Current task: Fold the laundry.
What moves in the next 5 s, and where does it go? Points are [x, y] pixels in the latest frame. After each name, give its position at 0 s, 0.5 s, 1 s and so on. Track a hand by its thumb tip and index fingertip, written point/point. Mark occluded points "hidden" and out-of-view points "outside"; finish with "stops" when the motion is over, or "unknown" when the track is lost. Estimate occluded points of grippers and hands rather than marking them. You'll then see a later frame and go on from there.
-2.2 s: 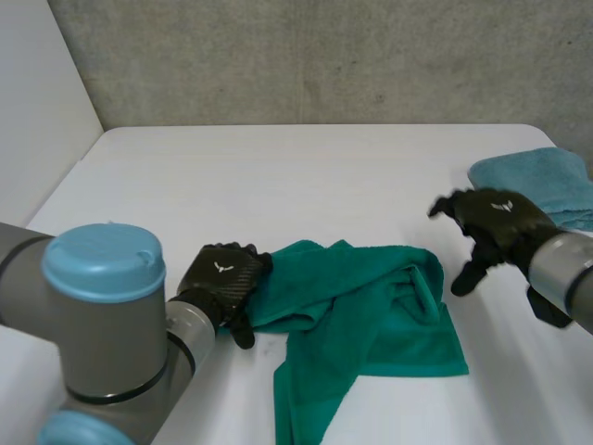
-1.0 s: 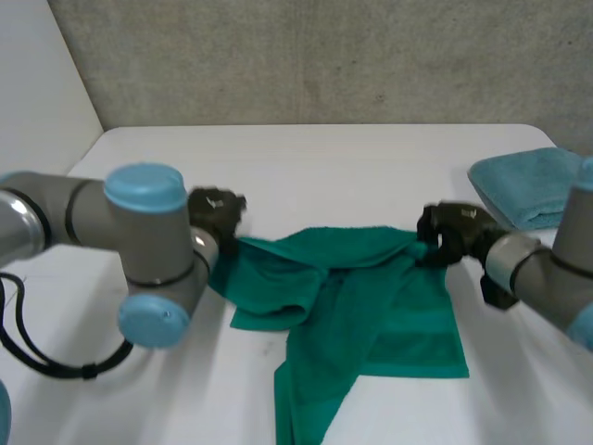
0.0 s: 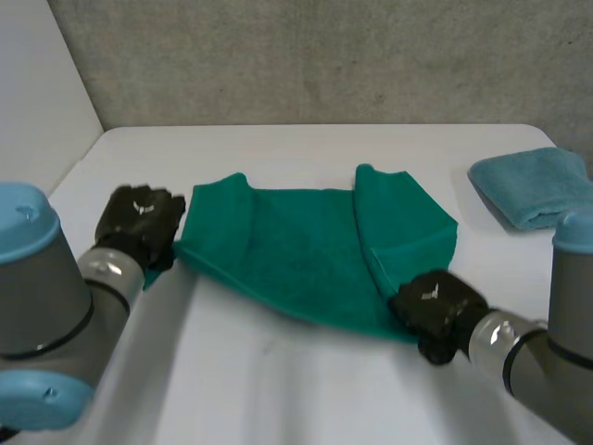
green towel: [320, 249] [315, 261] [314, 259] [312, 254] [311, 251] [313, 251] [324, 255] [330, 275] [333, 269] [335, 262] [337, 257]
left robot hand: [165, 265]/[177, 232] [151, 284]/[165, 250] [147, 285]/[161, 250] [139, 281]/[152, 247] [130, 278]/[143, 245] [130, 277]/[143, 244] [110, 300]/[125, 263] [139, 283]/[156, 248] [156, 263]/[171, 233] [173, 244]/[185, 217] [186, 228]/[197, 204]
right robot hand: [425, 351]/[397, 313] [431, 306]/[382, 239] [419, 274]/[368, 234] [412, 279]/[372, 248] [422, 281]/[382, 248] [431, 274]/[399, 248] [539, 311]/[510, 279] [519, 286]/[497, 255] [486, 277]/[465, 241] [454, 267]/[432, 226] [427, 257]/[406, 216]

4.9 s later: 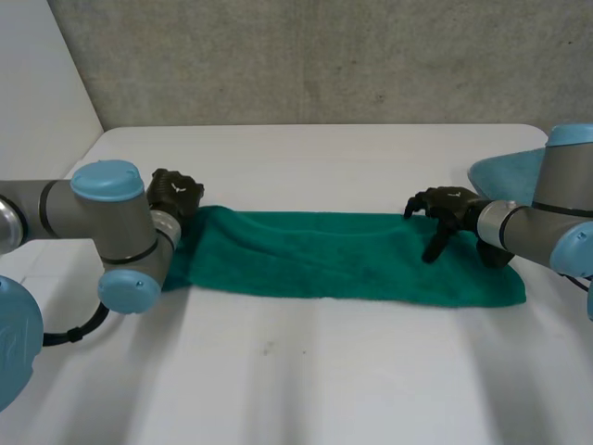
green towel: [337, 257] [337, 257] [337, 256] [334, 252] [340, 271] [346, 289] [346, 294] [345, 293] [341, 279] [335, 262] [316, 250]
left robot hand: [186, 228]/[197, 204] [184, 228]/[196, 202] [178, 227]/[191, 201] [156, 229]/[169, 197] [160, 256]/[177, 223] [165, 284]/[185, 250] [157, 306]/[181, 268] [147, 300]/[171, 262] [137, 265]/[156, 228] [129, 237]/[144, 200] [132, 265]/[149, 229]
right robot hand: [428, 259]/[407, 215] [421, 253]/[405, 220] [423, 244]/[413, 220] [481, 223]/[466, 199] [484, 263]/[456, 224] [487, 302]/[446, 248] [507, 291]/[455, 229] [495, 305]/[464, 268] [513, 266]/[486, 236] [526, 228]/[498, 200] [493, 253]/[465, 224]

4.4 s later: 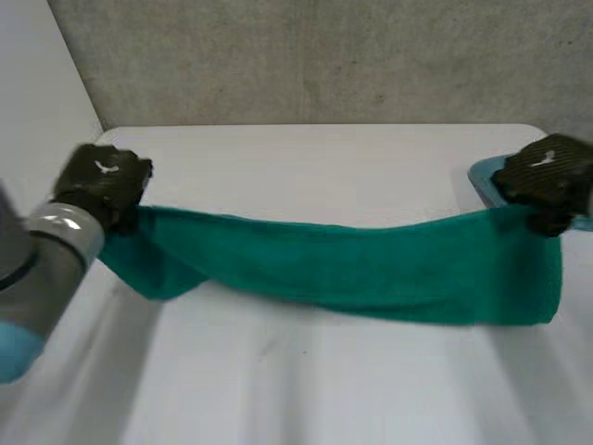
green towel: [338, 264] [320, 253] [302, 241] [302, 237] [311, 244] [311, 271] [310, 299] [322, 269] [323, 257] [323, 257] [322, 262]
left robot hand: [128, 231]/[144, 195] [131, 259]/[148, 224] [135, 288]/[152, 253] [132, 259]/[147, 226] [126, 218]/[140, 190] [123, 289]/[142, 259] [119, 360]/[145, 327] [154, 234]/[168, 204] [178, 211]/[190, 175] [181, 280]/[196, 203] [174, 279]/[189, 200]
right robot hand: [533, 223]/[505, 196] [500, 248]/[472, 219] [467, 273]/[439, 243] [463, 249]/[438, 220] [481, 218]/[457, 191] [511, 290]/[473, 258] [541, 362]/[488, 324] [475, 244]/[455, 221] [457, 212]/[430, 158] [488, 309]/[463, 253] [421, 288]/[393, 238]

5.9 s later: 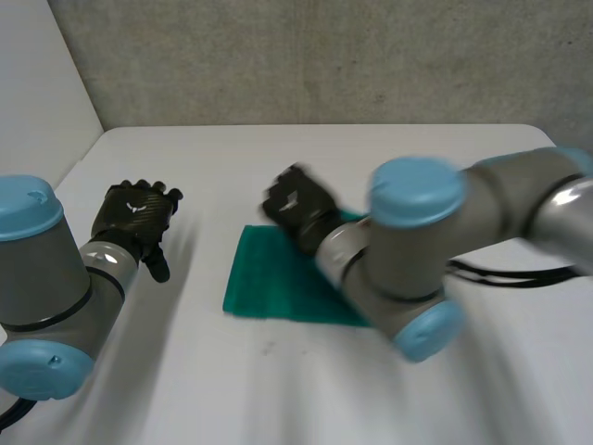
green towel: [320, 272] [320, 275] [313, 272] [300, 273] [286, 274] [276, 275] [276, 275] [275, 273] [277, 272] [309, 231] [381, 209]
left robot hand: [162, 278]/[178, 195] [224, 245]/[246, 158] [220, 268]/[235, 181] [224, 272]/[239, 187] [228, 276]/[243, 193] [223, 280]/[237, 194] [198, 291]/[209, 198] [197, 297]/[208, 205] stops
right robot hand: [301, 250]/[268, 210] [350, 279]/[310, 208] [415, 271]/[388, 227] [390, 275]/[365, 220] [365, 279]/[341, 213] [345, 295]/[322, 220] [328, 344]/[302, 270] [320, 329]/[297, 269] [317, 313]/[297, 269] [344, 234]/[319, 195] outside

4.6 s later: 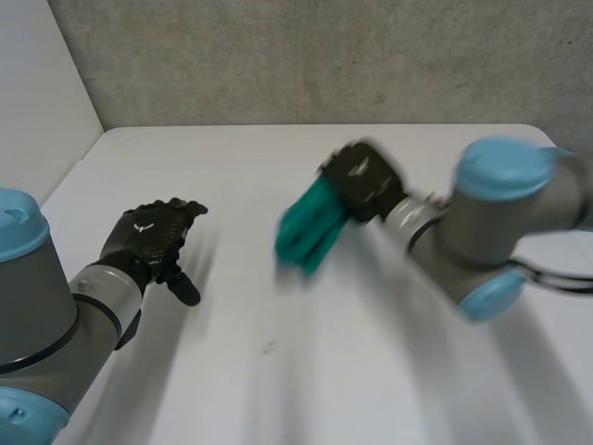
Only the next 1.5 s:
green towel: [317, 221] [397, 206] [477, 192] [558, 178]
robot's right hand: [365, 186] outside outside outside

